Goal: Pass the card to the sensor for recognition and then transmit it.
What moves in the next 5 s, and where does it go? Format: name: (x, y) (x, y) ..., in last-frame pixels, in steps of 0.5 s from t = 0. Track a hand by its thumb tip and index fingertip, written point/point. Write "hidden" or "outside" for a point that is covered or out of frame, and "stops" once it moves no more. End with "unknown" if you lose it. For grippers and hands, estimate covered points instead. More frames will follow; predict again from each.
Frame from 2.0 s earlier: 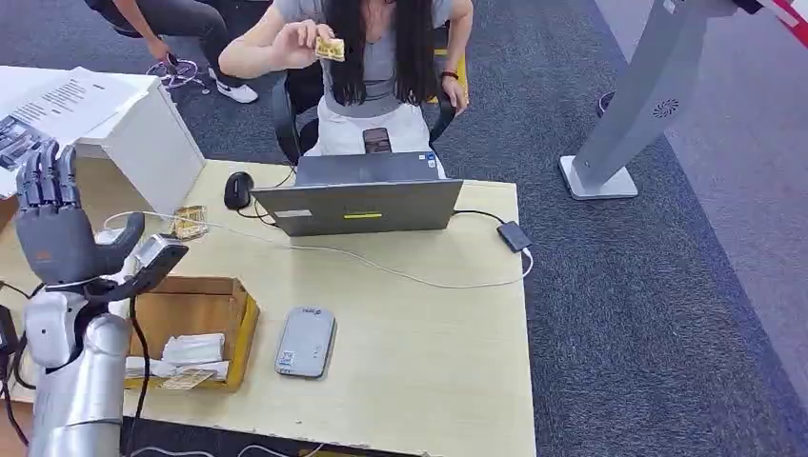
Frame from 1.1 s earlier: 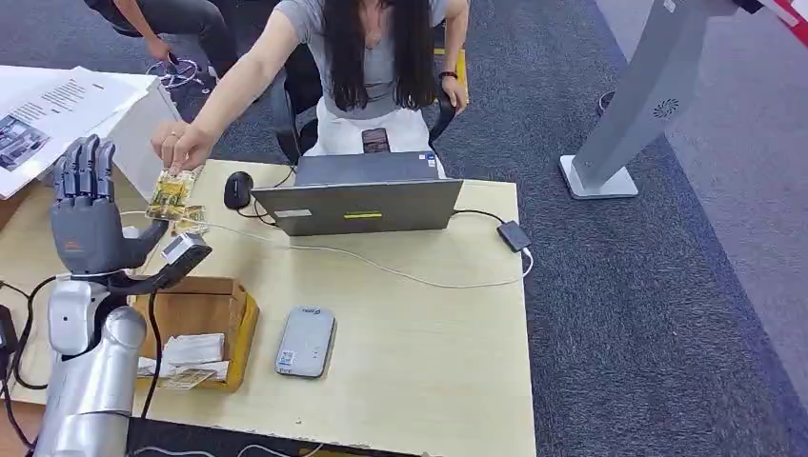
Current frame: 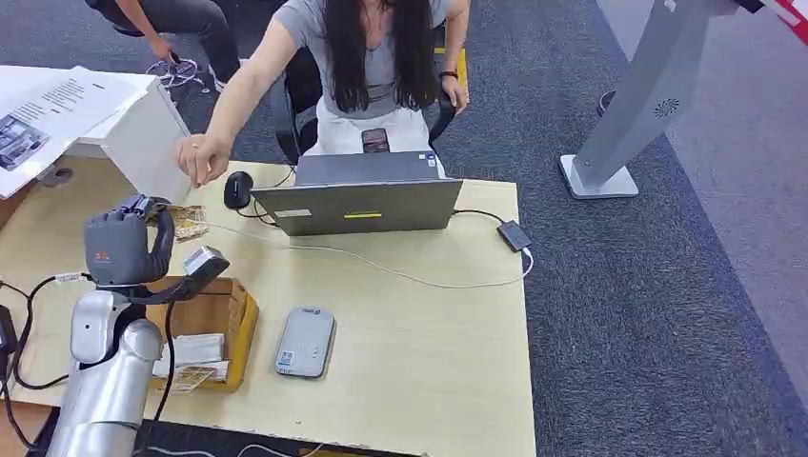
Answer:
yellow printed card: (177, 210) (187, 220) (210, 231) (245, 239) (296, 293) (304, 319) (299, 316) (296, 291) (288, 264) (217, 173) (199, 146)
robot hand: (165, 210)/(160, 202) (178, 220)/(177, 212) (203, 228)/(203, 220) (239, 239)/(240, 230) (298, 293)/(302, 282) (309, 319)/(312, 307) (304, 317)/(309, 305) (302, 293)/(305, 283) (293, 267)/(295, 258) (217, 174)/(212, 164) (198, 150)/(193, 137)
human hand on the left: (203, 175)/(196, 184) (226, 159)/(216, 170) (216, 175)/(206, 194) (216, 174)/(207, 194) (216, 174)/(207, 194) (216, 174)/(207, 194) (216, 174)/(207, 194) (216, 174)/(207, 194) (212, 159)/(202, 178) (231, 142)/(193, 150) (219, 149)/(191, 141)

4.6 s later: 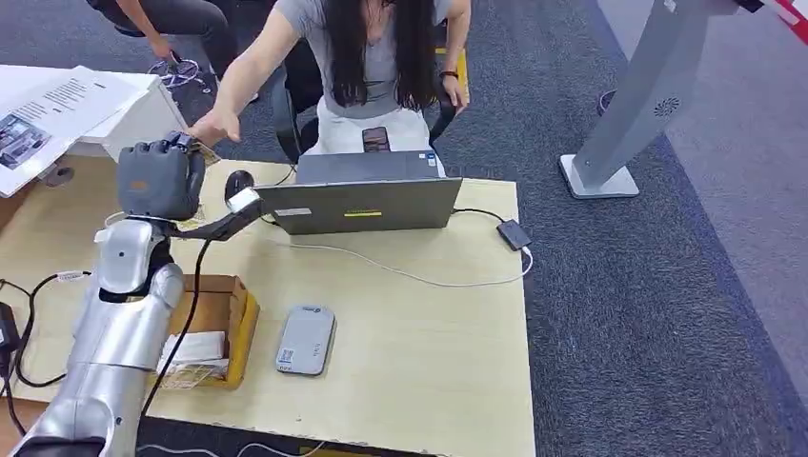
yellow printed card: (199, 151) (199, 145) (233, 186) (255, 214) stops
robot hand: (198, 153)/(192, 141) (198, 149)/(193, 136) (215, 181)/(202, 130) (228, 253)/(210, 182) (233, 339)/(218, 276) (228, 402)/(213, 341) (206, 430)/(189, 359) (190, 434)/(167, 364) (192, 423)/(166, 355) (203, 409)/(177, 342) (221, 379)/(193, 316)
human hand on the left: (236, 139)/(191, 144) (215, 151)/(191, 140) (236, 181)/(219, 181) (239, 203)/(227, 210) (222, 205)/(207, 211) (213, 205)/(194, 212) (215, 202)/(190, 212) stops
background person's hand: (174, 53)/(169, 62) (174, 53)/(169, 62) (171, 53)/(166, 62) (170, 53)/(165, 62) (170, 54)/(165, 63) (170, 54)/(165, 63) (170, 54)/(165, 63) (169, 54)/(164, 62) (168, 54)/(163, 64) (167, 54)/(160, 64) (149, 27)/(141, 37)

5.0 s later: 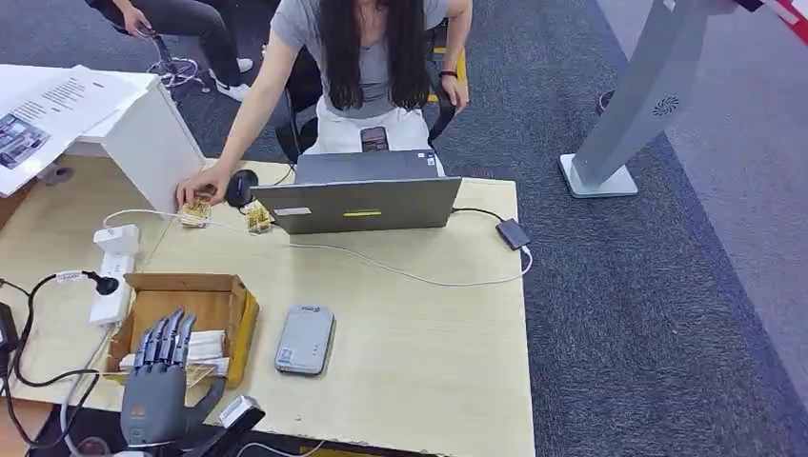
robot hand: (221, 379)/(193, 316) (222, 385)/(194, 321) (214, 401)/(186, 334) (204, 404)/(174, 336) (192, 401)/(159, 336) (193, 398)/(164, 334) (197, 396)/(174, 331) (199, 395)/(175, 331) (186, 385)/(184, 367) (181, 380)/(174, 369) (183, 367)/(177, 356)
background person's hand: (149, 27)/(141, 37) (135, 0)/(128, 5) outside outside outside outside outside outside outside outside outside

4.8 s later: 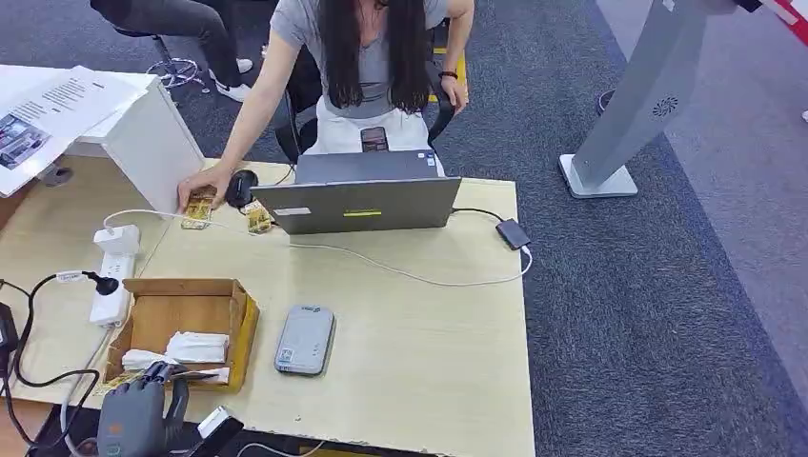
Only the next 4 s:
yellow printed card: (193, 375) (201, 337) (217, 302) (220, 298) (196, 172) (193, 137) (190, 129) (202, 170) (206, 198)
robot hand: (181, 380)/(174, 369) (188, 341)/(183, 331) (206, 305)/(199, 296) (208, 300)/(202, 292) (184, 174)/(180, 164) (182, 139)/(178, 128) (184, 136)/(176, 119) (198, 164)/(171, 108) (210, 248)/(155, 178)
human hand on the left: (213, 205)/(183, 208) (212, 202)/(183, 203) (212, 204)/(183, 205) (211, 205)/(181, 205) (217, 200)/(189, 199) (201, 141)/(199, 159) (198, 122)/(198, 138) (204, 155)/(194, 163) (236, 155)/(227, 164)
human hand on the right: (453, 101)/(458, 111) (453, 101)/(458, 111) (453, 101)/(458, 111) (453, 101)/(458, 111) (456, 101)/(463, 110) (455, 99)/(461, 108) (454, 98)/(460, 107) (428, 110)/(440, 122) (396, 123)/(406, 139)

